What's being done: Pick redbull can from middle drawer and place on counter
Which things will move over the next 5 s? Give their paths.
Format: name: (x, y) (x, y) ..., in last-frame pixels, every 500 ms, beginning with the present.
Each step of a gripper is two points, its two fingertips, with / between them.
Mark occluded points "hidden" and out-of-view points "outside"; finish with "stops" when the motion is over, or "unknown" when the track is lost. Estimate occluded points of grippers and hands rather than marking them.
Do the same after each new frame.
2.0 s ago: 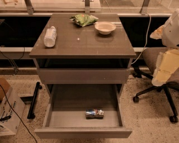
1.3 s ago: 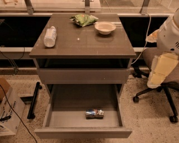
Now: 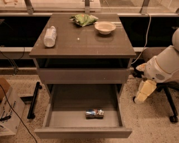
robot gripper: (137, 102)/(137, 68) (134, 103)/(134, 71) (125, 108)/(128, 80) (120, 112)/(123, 87) (115, 118)/(118, 96) (110, 118)/(114, 97) (106, 118)/(109, 99) (99, 119)/(103, 102) (95, 119)/(99, 104) (93, 119)/(97, 106) (92, 118)/(95, 110)

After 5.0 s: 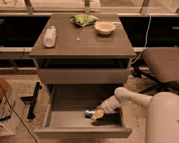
redbull can: (94, 113) (95, 111) (96, 109) (103, 97) (110, 80) (112, 68) (114, 57) (113, 53) (110, 46) (108, 41) (105, 42)
robot gripper: (92, 118)/(95, 110) (94, 115)/(96, 108) (96, 113)/(98, 106) (104, 102)/(105, 94) (113, 85)/(113, 76) (116, 74)/(116, 64) (118, 63)/(118, 52) (116, 59)/(116, 49) (113, 52)/(114, 41) (110, 47)/(111, 36) (107, 47)/(108, 38)

